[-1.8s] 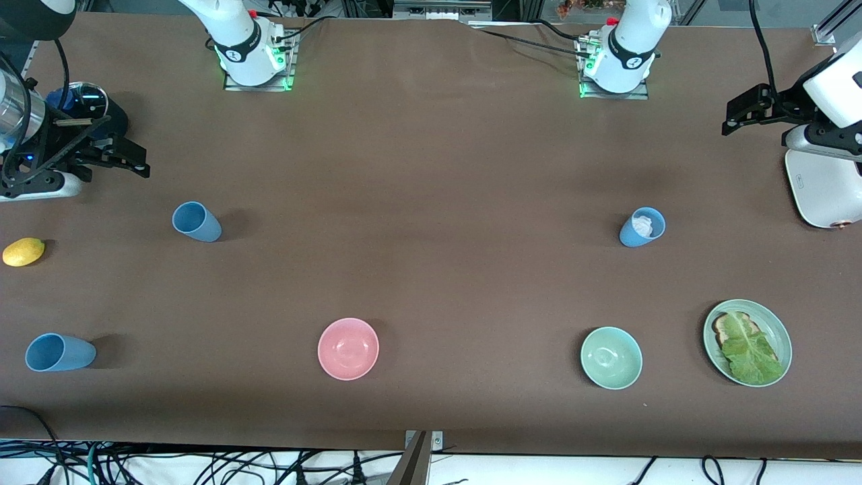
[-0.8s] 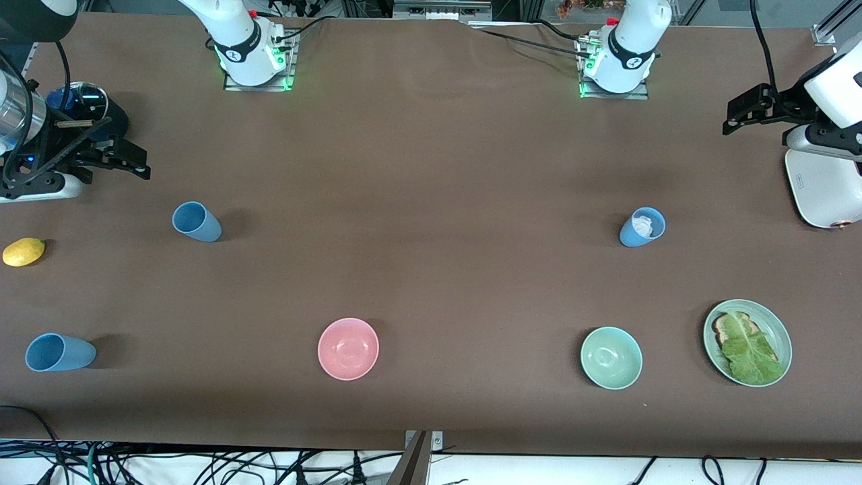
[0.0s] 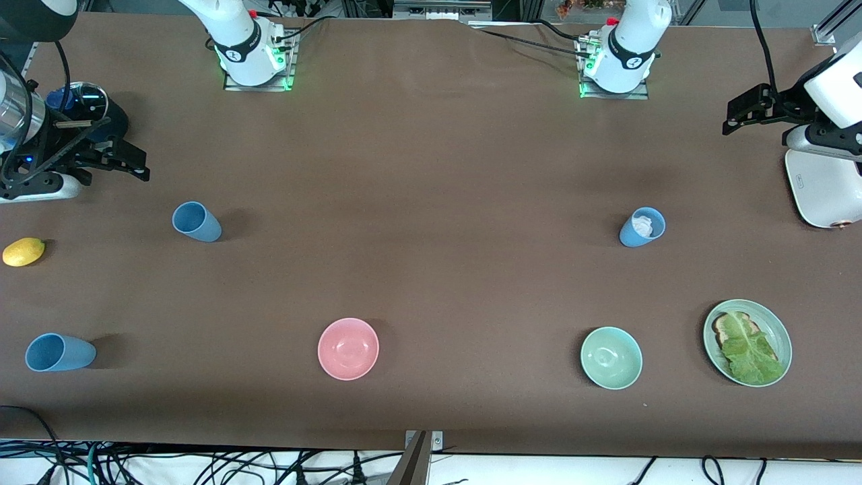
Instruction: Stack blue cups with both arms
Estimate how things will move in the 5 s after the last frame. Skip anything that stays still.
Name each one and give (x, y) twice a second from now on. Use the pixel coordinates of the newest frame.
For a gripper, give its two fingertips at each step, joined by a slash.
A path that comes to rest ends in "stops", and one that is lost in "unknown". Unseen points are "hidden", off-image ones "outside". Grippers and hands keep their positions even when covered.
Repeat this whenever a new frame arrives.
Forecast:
robot's left gripper: (726, 129)/(781, 139) (725, 131)/(780, 140) (724, 131)/(779, 141) (724, 131)/(779, 141) (723, 131)/(778, 141) (723, 131)/(778, 141) (724, 133)/(778, 143) (745, 142)/(800, 152) (717, 179)/(765, 188) (689, 201)/(733, 209) (675, 212)/(716, 220)

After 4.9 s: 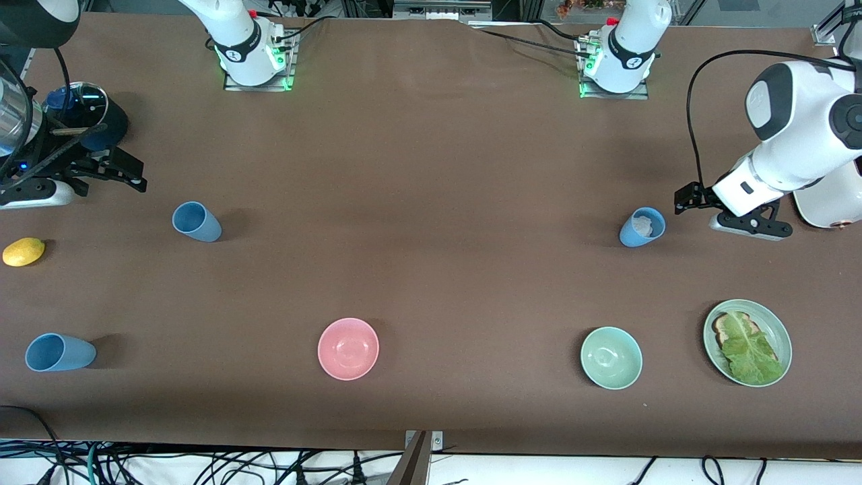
blue cup with white crumpled paper: (642, 226) (642, 226) (642, 226) (642, 226) (642, 226) (643, 226) (644, 226) (650, 223) (664, 211) (678, 198) (642, 187)
robot's left gripper: (678, 210)/(720, 218) (667, 214)/(707, 222) (654, 220)/(693, 228) (646, 222)/(683, 229) (643, 223)/(680, 230) (650, 229)/(668, 233) (657, 232)/(659, 232) (663, 230)/(665, 230) (699, 211)/(702, 211) (717, 196)/(720, 197) (668, 200)/(671, 201)

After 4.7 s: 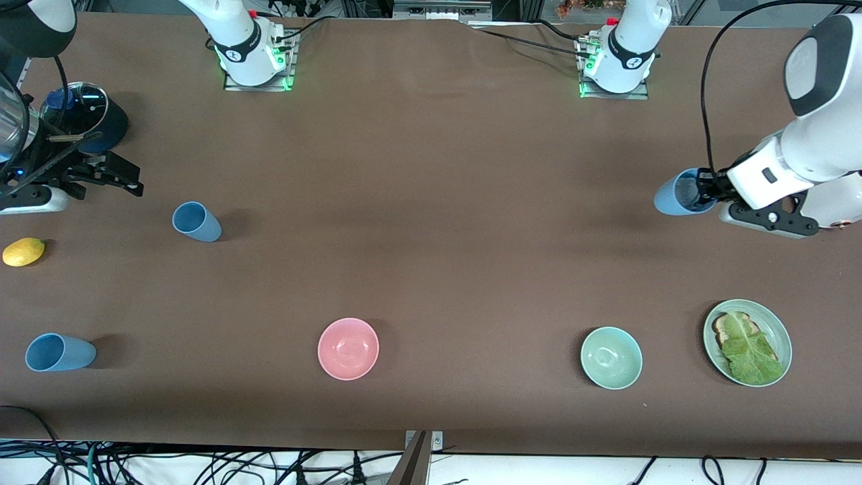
blue cup with white crumpled paper: (684, 193) (609, 183) (533, 174) (461, 172) (435, 192) (418, 209) (413, 217) stops
robot's left gripper: (703, 199)/(706, 200) (630, 191)/(633, 191) (550, 170)/(553, 170) (478, 164)/(480, 164) (449, 184)/(451, 183) (432, 203)/(434, 201) (424, 210)/(426, 208) (423, 217)/(426, 215) (424, 218)/(426, 217) (416, 224)/(432, 214) (406, 226)/(436, 211)
robot's right gripper: (86, 194)/(139, 191) (84, 192)/(137, 190) (87, 186)/(139, 184) (87, 184)/(139, 181) (90, 183)/(142, 181) (119, 196)/(167, 193) (158, 209)/(196, 207) (183, 209)/(208, 207) (193, 210)/(214, 208) (191, 214)/(211, 212) (192, 217)/(210, 215)

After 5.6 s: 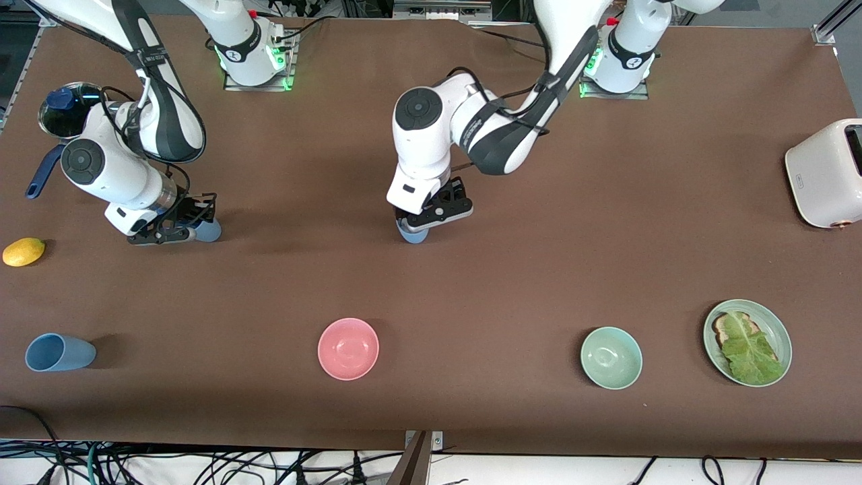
empty blue cup: (197, 221) (195, 222) (177, 227) (191, 223) (257, 211) (327, 200) (378, 196) (400, 200) (409, 206) (410, 210) (411, 213)
robot's left gripper: (411, 219)/(448, 208) (429, 204)/(471, 195) (464, 197)/(510, 190) (516, 192)/(568, 189) (593, 199)/(650, 198) (680, 204)/(741, 206) (740, 200)/(806, 207) (763, 179)/(832, 187) (758, 143)/(822, 152) (759, 132)/(821, 141) (760, 127)/(821, 136)
robot's right gripper: (199, 220)/(210, 219) (203, 220)/(205, 220) (185, 223)/(187, 223) (196, 218)/(198, 218) (266, 204)/(268, 204) (336, 192)/(338, 193) (394, 193)/(396, 194) (408, 196)/(410, 197) (422, 200)/(424, 200) stops

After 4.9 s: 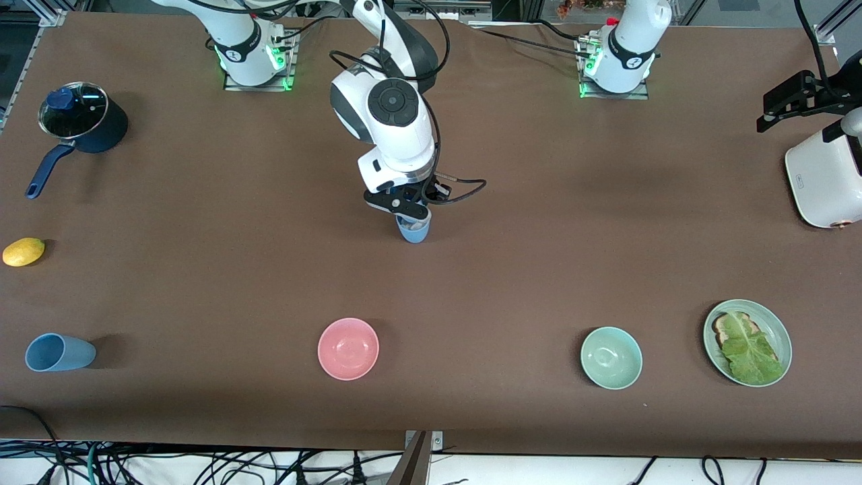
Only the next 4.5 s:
robot's left gripper: (760, 126)/(822, 135) (755, 128)/(816, 137) (749, 134)/(807, 143) (743, 138)/(801, 146) stops
robot's right gripper: (422, 202)/(424, 202) (420, 206)/(422, 207) (412, 212)/(424, 216) (378, 219)/(411, 230) (283, 209)/(328, 217) (166, 191)/(216, 191) (103, 178)/(154, 176) (93, 177)/(146, 177) stops

